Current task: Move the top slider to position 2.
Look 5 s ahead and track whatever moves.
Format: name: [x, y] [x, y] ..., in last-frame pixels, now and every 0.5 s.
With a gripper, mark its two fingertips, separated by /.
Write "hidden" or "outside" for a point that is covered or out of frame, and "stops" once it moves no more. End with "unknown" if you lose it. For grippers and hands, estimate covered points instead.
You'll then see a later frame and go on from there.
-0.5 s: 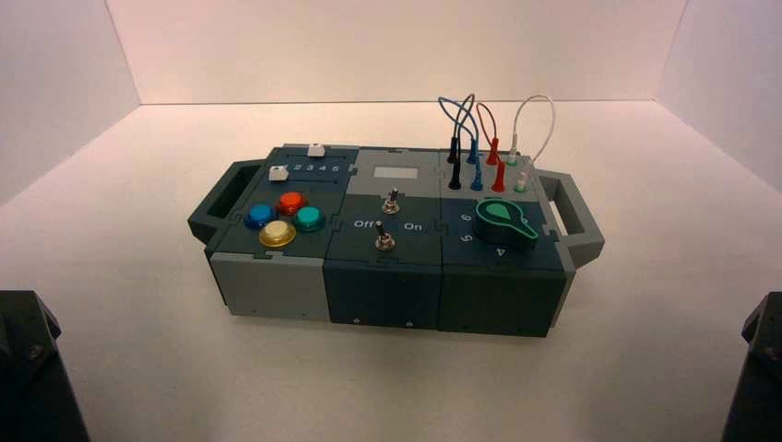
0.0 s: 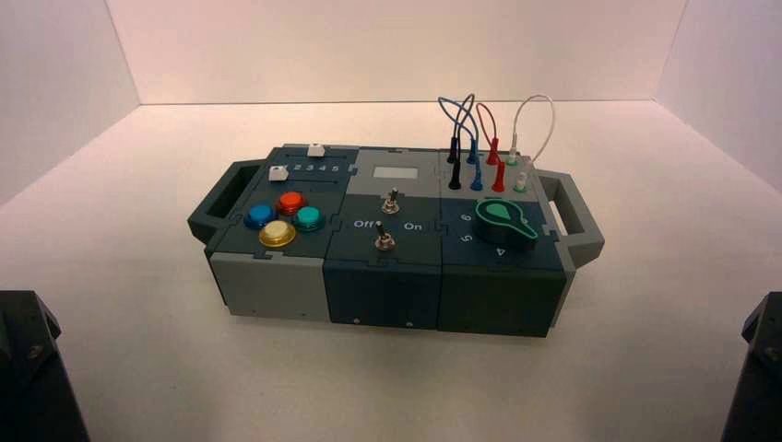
robot's left gripper: outside outside outside [130, 4]/[130, 4] [152, 27]/[153, 27] [170, 51]/[170, 51] [175, 47]/[175, 47] [171, 58]/[171, 58] [170, 57]/[170, 57] [167, 70]/[168, 70] [167, 72]/[167, 72]
robot's right gripper: outside outside outside outside outside [563, 5]/[564, 5] [457, 57]/[458, 57] [385, 96]/[386, 97] [358, 117]/[359, 117] [335, 147]/[336, 147] [325, 148]/[326, 148]

